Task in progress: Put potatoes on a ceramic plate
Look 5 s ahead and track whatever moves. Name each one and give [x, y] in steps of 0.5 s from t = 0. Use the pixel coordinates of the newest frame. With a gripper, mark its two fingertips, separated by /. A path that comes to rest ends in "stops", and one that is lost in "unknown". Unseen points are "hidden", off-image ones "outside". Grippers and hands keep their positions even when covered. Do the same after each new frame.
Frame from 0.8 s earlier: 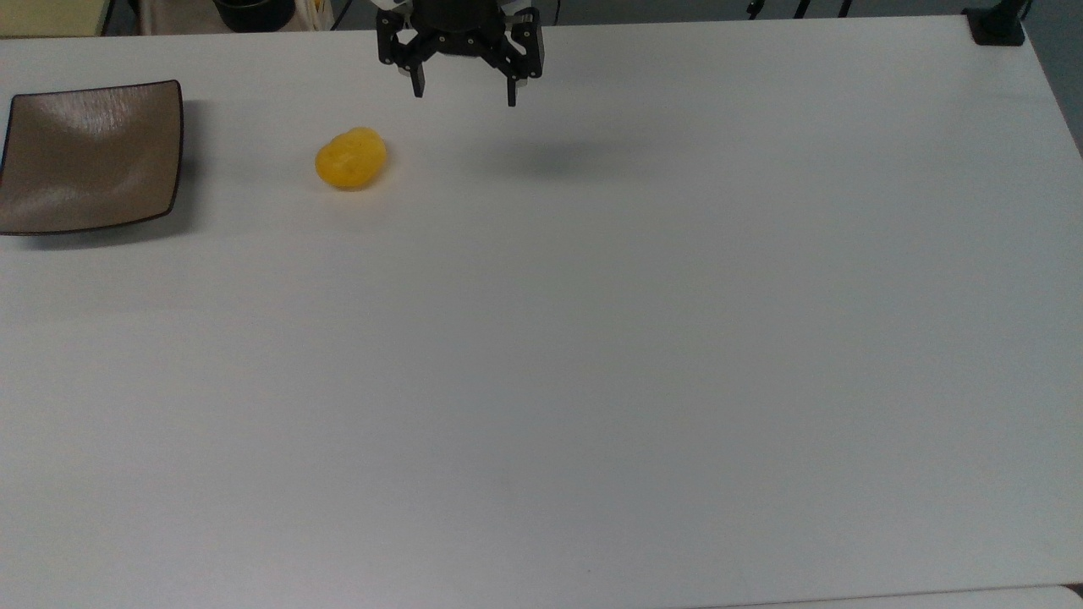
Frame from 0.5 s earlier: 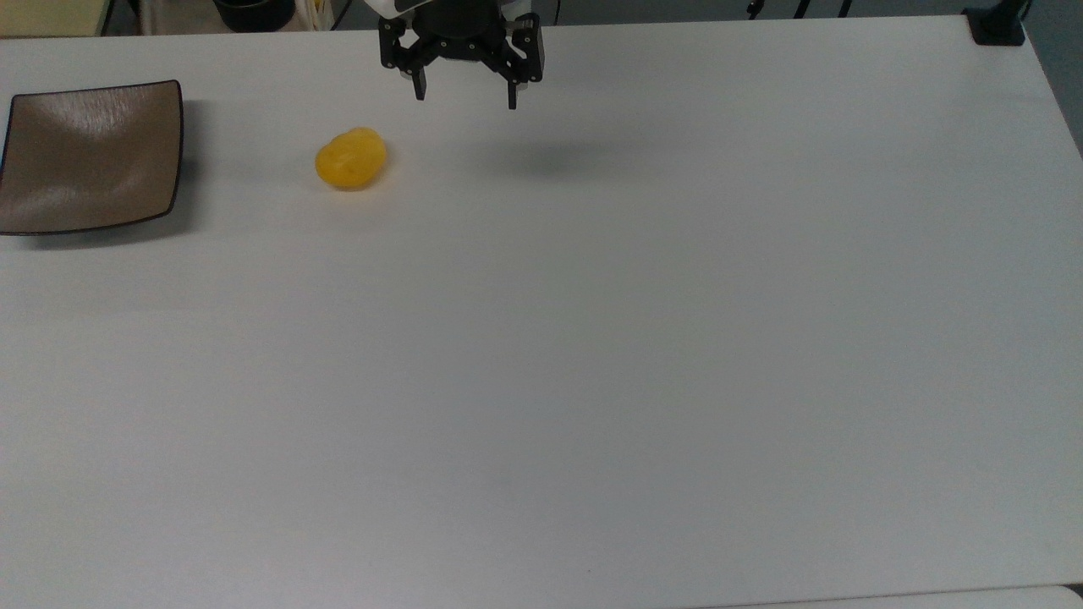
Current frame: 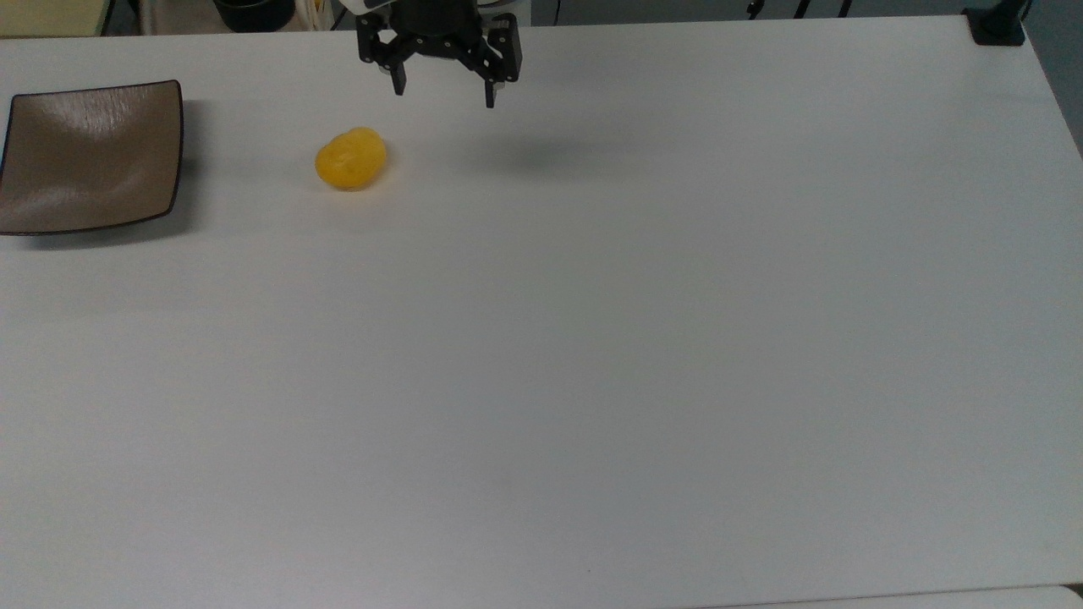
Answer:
yellow potato: [350, 159] [350, 159] [350, 159] [350, 159] [349, 156] [333, 156] [294, 151] [205, 133] [117, 129] [79, 162] [90, 158]
gripper: [402, 89]/[485, 101] [318, 72]/[390, 100] [270, 68]/[327, 108] [305, 111]/[353, 151] [320, 140]/[366, 179] [327, 149]/[360, 177] [276, 149]/[309, 179] [188, 130]/[226, 157] [70, 117]/[122, 141] [48, 139]/[115, 164] [40, 135]/[123, 165]

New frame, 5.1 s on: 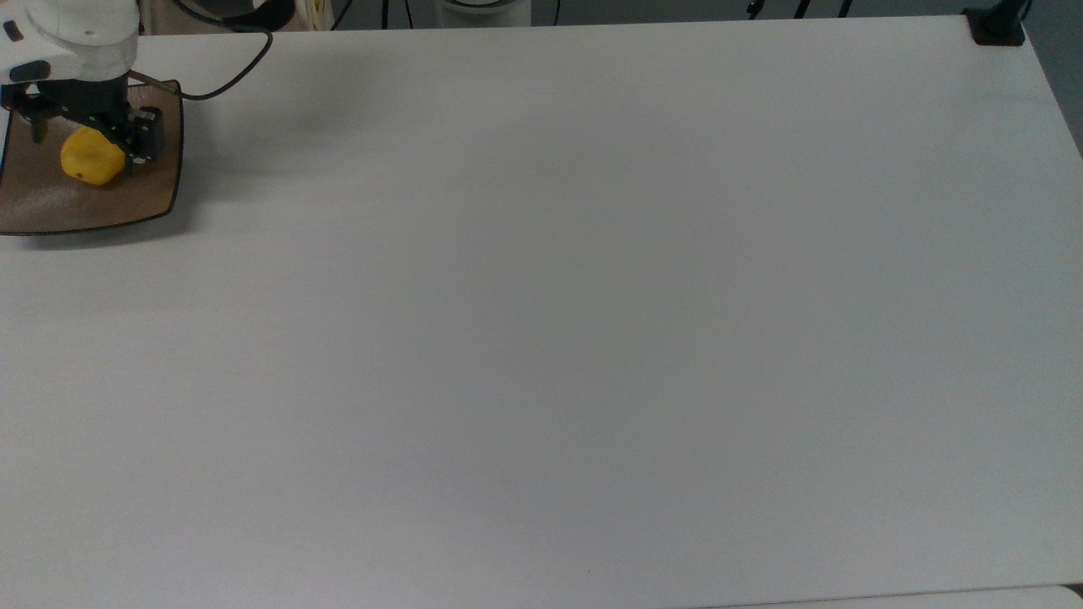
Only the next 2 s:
gripper: [45, 138]/[128, 168] [154, 134]/[225, 165] [319, 117]/[393, 147] [446, 73]/[530, 79] [452, 69]/[537, 72]

